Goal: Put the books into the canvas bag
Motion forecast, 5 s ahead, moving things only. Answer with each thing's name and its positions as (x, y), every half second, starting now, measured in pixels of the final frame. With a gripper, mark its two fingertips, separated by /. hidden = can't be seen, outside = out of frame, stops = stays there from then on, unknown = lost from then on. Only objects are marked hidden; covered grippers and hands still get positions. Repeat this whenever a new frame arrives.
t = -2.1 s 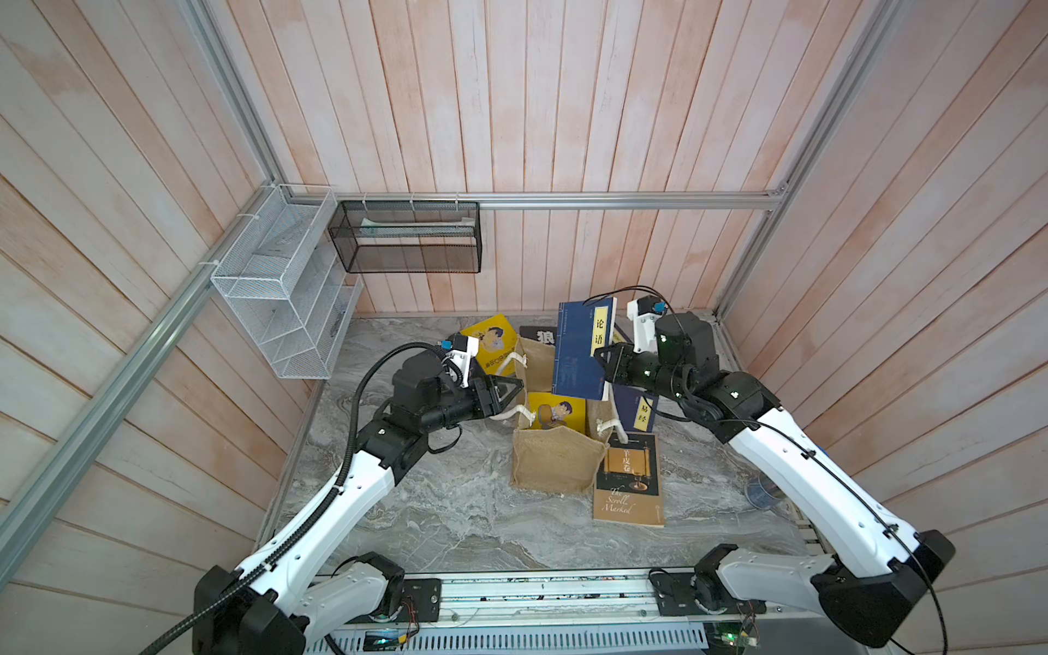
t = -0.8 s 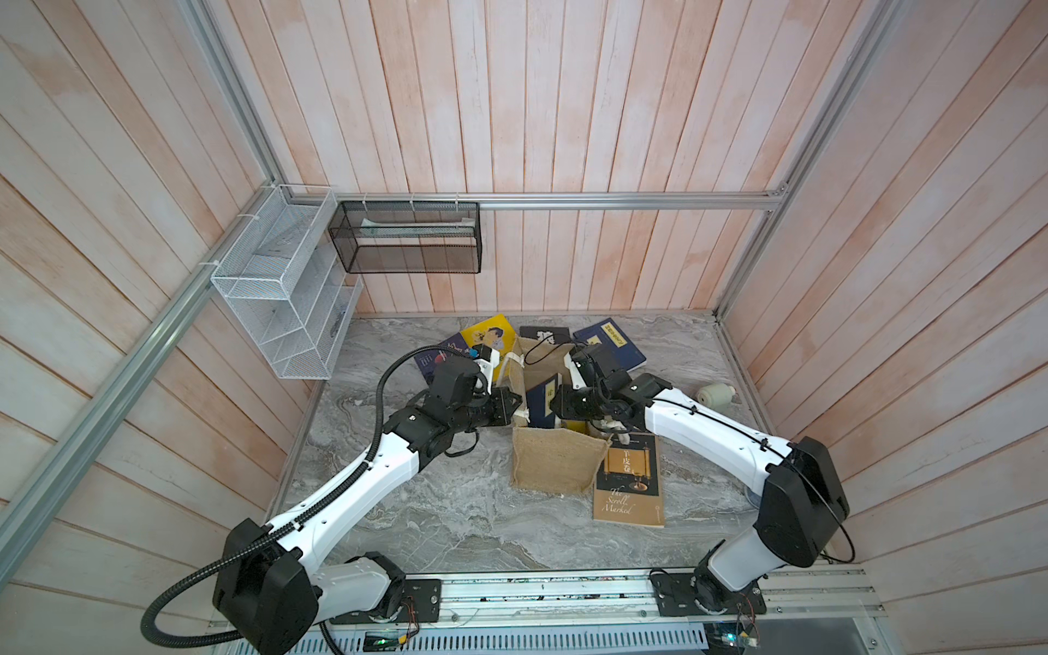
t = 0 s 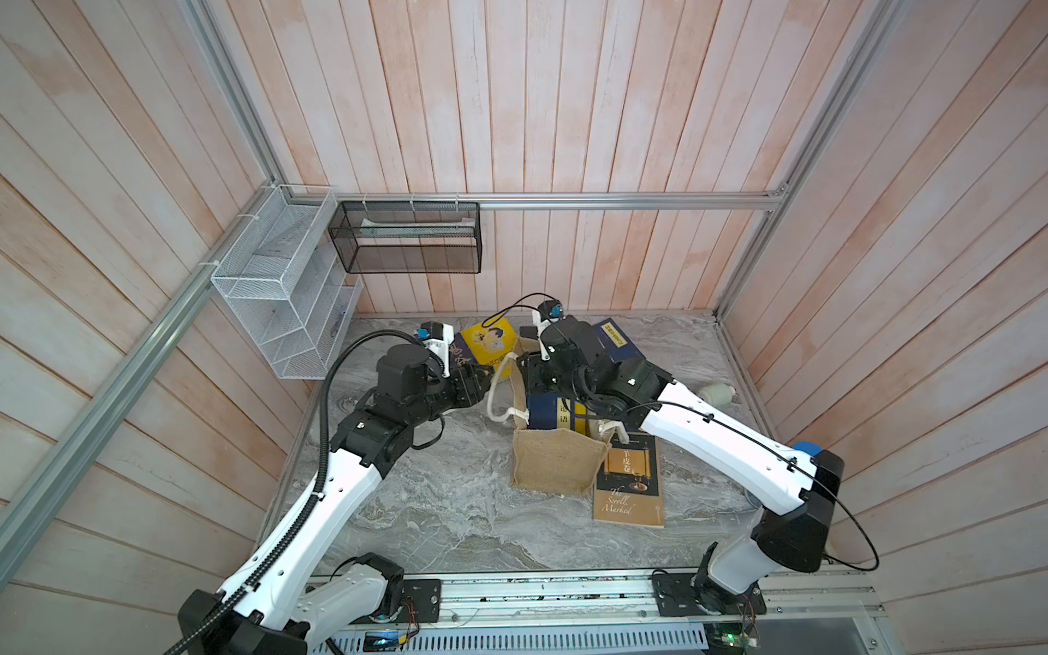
purple book with portrait: (452, 370) (452, 370) (452, 370) (452, 370) (452, 370) (448, 374) (443, 378) (438, 411) stops
robot's left gripper: (475, 373)/(493, 370) (419, 401)/(432, 388) (422, 402)/(435, 388) (427, 409)/(439, 394) (427, 406)/(440, 392) (425, 401)/(439, 388) (421, 405)/(434, 393) (426, 454)/(435, 444) (434, 442)/(441, 431) (438, 447)/(446, 434) (423, 453)/(434, 436)
robot's right gripper: (518, 360)/(535, 358) (452, 373)/(472, 366) (483, 367)/(501, 364) (486, 378)/(499, 376) (480, 381)/(492, 380) (473, 390)/(481, 389) (471, 396)/(474, 396) (475, 433)/(477, 432) (463, 454)/(464, 453) (469, 462)/(474, 459) (471, 427)/(483, 423)

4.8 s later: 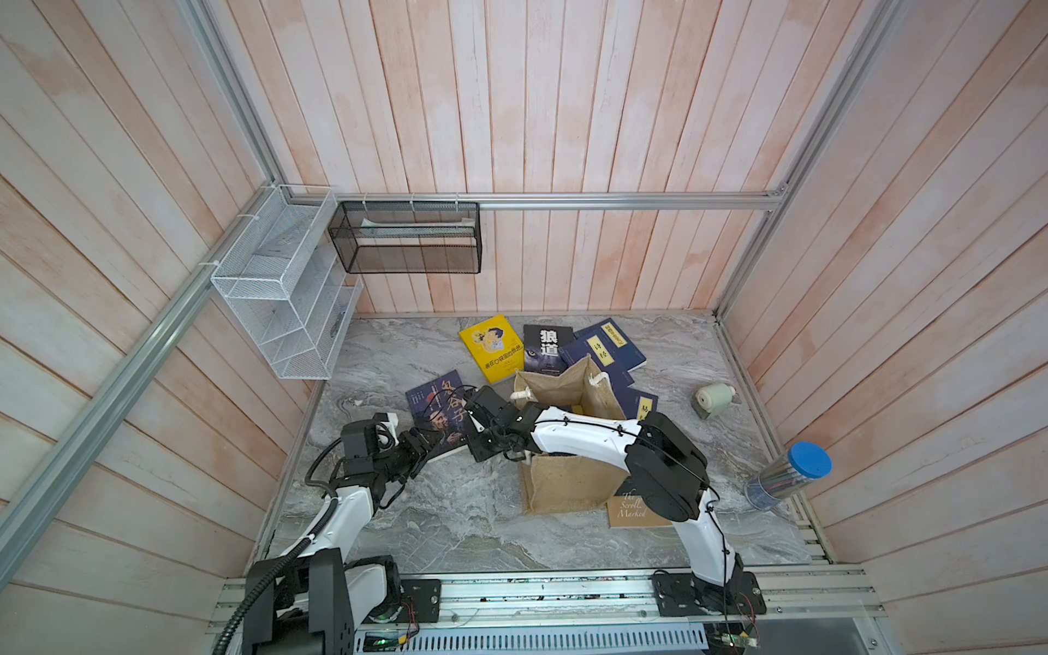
purple book with portrait: (442, 411) (444, 414) (445, 413) (444, 411) (440, 415) (436, 409) (411, 373) (442, 364) (470, 360) (492, 360) (495, 360)
robot's left gripper: (432, 449)/(442, 434) (422, 458)/(432, 440) (426, 445)/(435, 429) (433, 443)/(437, 429) (438, 439)/(443, 427) (440, 431)/(442, 427) (418, 406)/(421, 404) (442, 404)/(444, 404) (471, 403)/(472, 403) (484, 405)/(484, 406) (487, 401)/(486, 402)
robot's right gripper: (471, 446)/(480, 443) (469, 402)/(481, 399) (468, 407)/(477, 405) (470, 409)/(474, 407) (469, 413)/(472, 412) (463, 417)/(471, 413) (422, 379)/(437, 369) (485, 357)/(507, 348) (530, 361)/(549, 356) (526, 368)/(546, 367) (537, 370)/(546, 371)

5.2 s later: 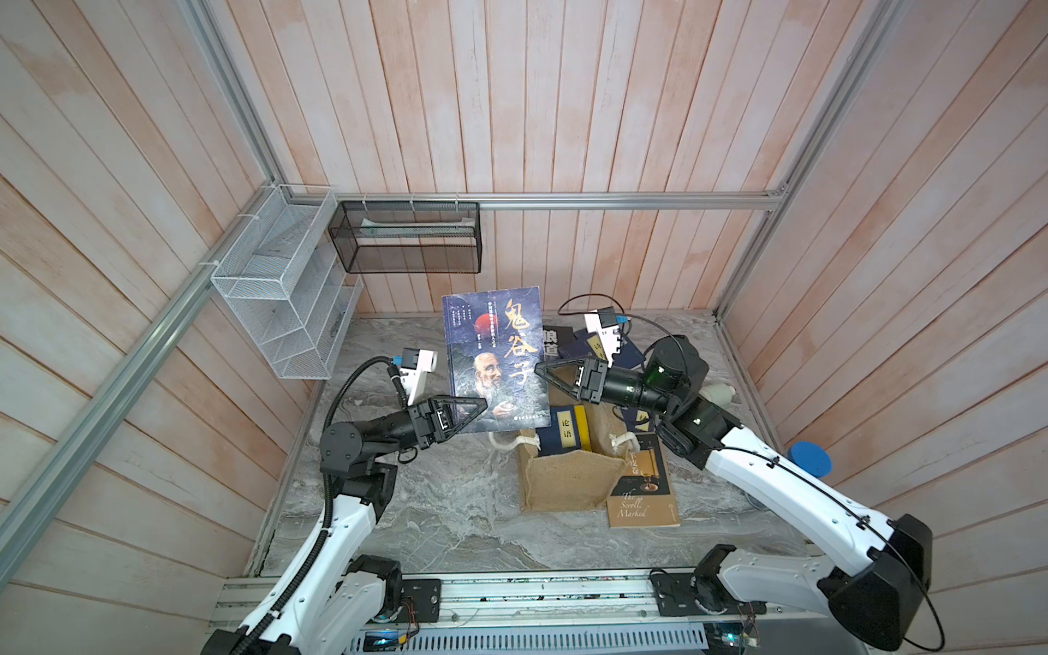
purple book with portrait: (496, 360) (497, 361) (513, 362) (540, 369) (566, 383) (561, 401) (549, 418) (550, 425) (548, 428) (516, 413) (444, 370)
tan canvas bag: (570, 437) (570, 437) (570, 437) (569, 437) (567, 436) (564, 434) (562, 434) (562, 434) (555, 432) (517, 415) (442, 373)
robot's left gripper: (486, 401)/(485, 402) (486, 402)/(486, 402) (488, 406)/(488, 406) (486, 401)/(496, 397) (523, 425)/(531, 422) (516, 420)/(517, 420) (517, 421)/(517, 421) (513, 421)/(513, 421) (509, 421)/(510, 421) (471, 391)/(472, 390) (389, 346)/(389, 346)
robot's right gripper: (536, 367)/(540, 368) (532, 370)/(532, 370) (534, 374)/(535, 374) (585, 364)/(588, 364) (595, 387)/(599, 386) (584, 406)/(587, 405) (566, 430)/(570, 429) (572, 394)/(587, 393) (599, 399)/(615, 400) (548, 397)/(548, 397) (473, 353)/(473, 353)

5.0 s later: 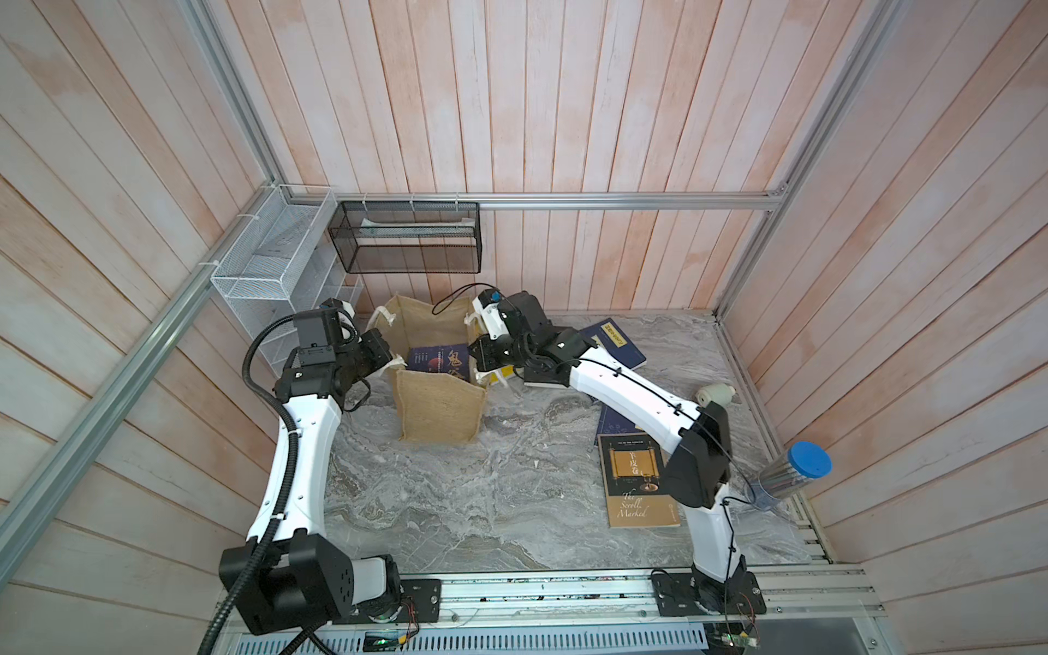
purple book with portrait: (439, 367) hidden hidden (415, 350) stops
tan canvas bag: (437, 370) (423, 364) (409, 358) stops
robot's left gripper: (387, 345)/(387, 345) (367, 310)/(380, 304) (433, 299)/(447, 296) (506, 359)/(519, 357) (501, 358)/(515, 354) (490, 359)/(506, 354) (488, 366)/(504, 360) (490, 369)/(506, 361) (491, 373)/(507, 365) (487, 387)/(503, 379) (484, 380)/(501, 372)
robot's right gripper: (468, 349)/(469, 349) (443, 329)/(455, 325) (512, 299)/(527, 298) (524, 320)/(539, 321) (512, 322)/(526, 323) (509, 330)/(525, 332) (517, 333)/(534, 333) (504, 340)/(521, 338) (498, 345)/(510, 345) (492, 362)/(505, 361) (516, 354)/(534, 354)

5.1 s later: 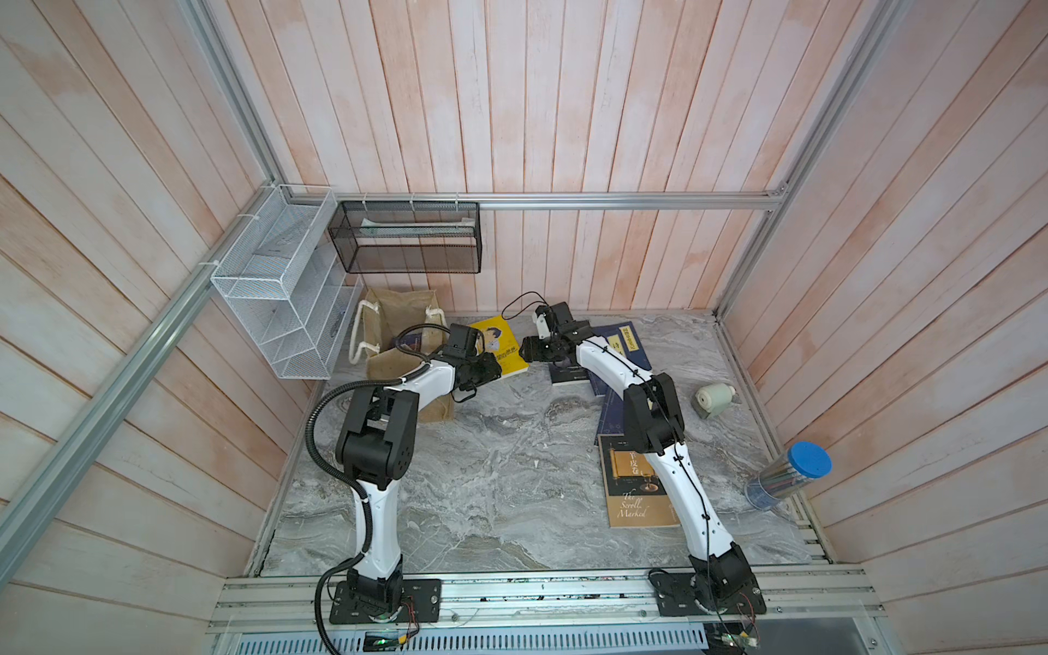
yellow illustrated book: (498, 349) (497, 350) (498, 367) (499, 400) (501, 427) (509, 418) (517, 395) (522, 387) (522, 389) (522, 394) (501, 359)
robot's left gripper: (483, 376)/(500, 369) (475, 369)/(493, 361) (477, 380)/(491, 373) (482, 420)/(495, 413) (495, 448)/(502, 444) (495, 448)/(499, 447) (503, 423)/(506, 423) (508, 415)/(509, 415) (507, 416)/(509, 415) (487, 392)/(494, 388) (495, 384)/(496, 383)
robot's right gripper: (519, 354)/(538, 353) (513, 355)/(524, 355) (518, 362)/(520, 362) (531, 419)/(531, 419) (520, 469)/(521, 468) (544, 453)/(562, 452) (561, 400)/(578, 402) (545, 386)/(552, 391) stops

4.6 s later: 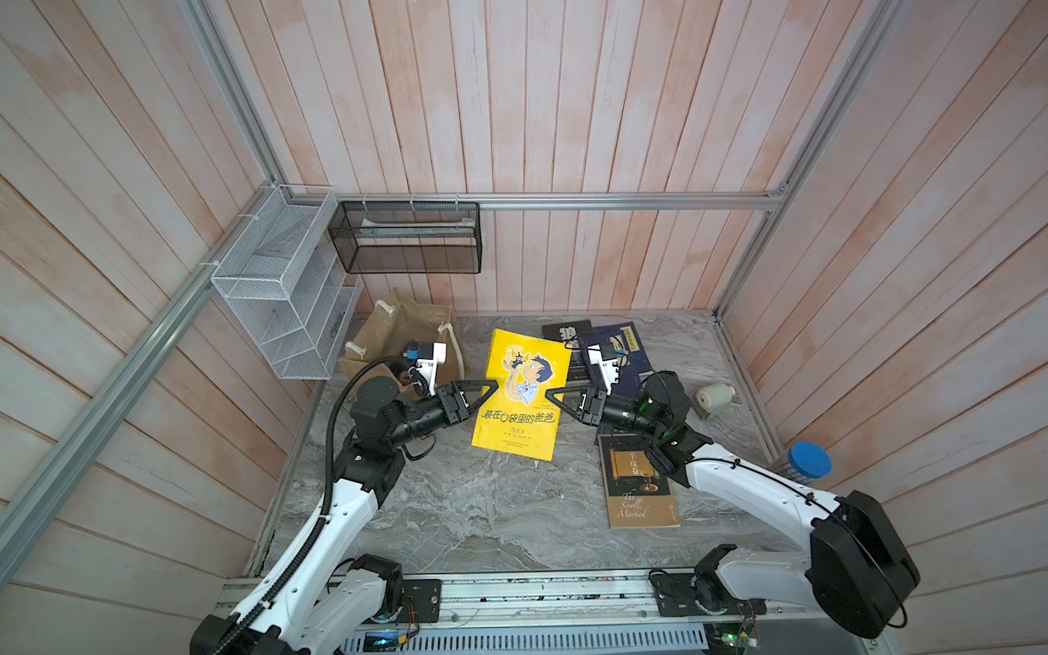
yellow illustrated book: (522, 395) (496, 350) (463, 301) (417, 296) (415, 325) (416, 339) (418, 348) (422, 352) (418, 354) (412, 357) (411, 362)
robot's left gripper: (491, 389)/(497, 385) (492, 377)/(494, 377) (439, 298)/(443, 297) (395, 289)/(401, 290) (402, 325)/(407, 326) (406, 337)/(411, 338) (408, 345)/(414, 346) (424, 355)/(428, 357) (415, 350)/(424, 355) (389, 332)/(410, 341) (393, 316)/(417, 321)
robot's right gripper: (547, 393)/(547, 393) (543, 384)/(544, 384) (533, 351)/(541, 353) (476, 340)/(489, 341) (437, 337)/(451, 339) (441, 350)/(446, 351) (449, 369)/(449, 369) (456, 353)/(456, 353) (468, 346)/(468, 346) (471, 346)/(472, 346) (492, 355)/(496, 355)

